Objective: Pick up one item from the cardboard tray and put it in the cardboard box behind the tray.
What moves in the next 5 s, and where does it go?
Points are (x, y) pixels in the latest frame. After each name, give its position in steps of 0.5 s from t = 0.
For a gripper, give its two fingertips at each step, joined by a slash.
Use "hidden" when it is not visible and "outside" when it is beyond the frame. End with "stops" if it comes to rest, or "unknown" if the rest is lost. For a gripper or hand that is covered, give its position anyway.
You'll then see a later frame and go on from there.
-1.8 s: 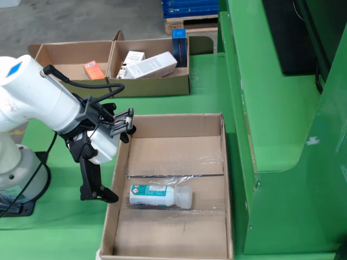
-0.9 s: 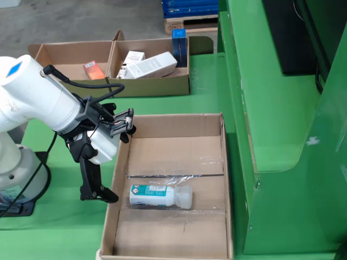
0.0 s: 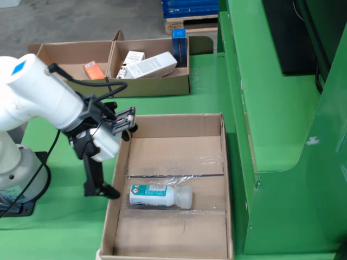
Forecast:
robot's right gripper: (127, 137)/(122, 187) (131, 127)/(129, 175) (138, 127)/(137, 175) (144, 139)/(144, 186) (148, 149)/(150, 196) (145, 162)/(145, 208) (158, 161)/(160, 206) (176, 145)/(181, 192) (178, 150)/(182, 196) (179, 157)/(183, 203) (181, 166)/(184, 211)

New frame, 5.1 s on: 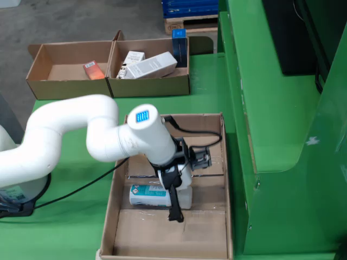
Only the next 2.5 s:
robot's right gripper: (181, 169)/(184, 213) (181, 179)/(183, 222) (181, 181)/(183, 223) (183, 187)/(185, 217) (187, 191)/(189, 208) (188, 191)/(189, 208)

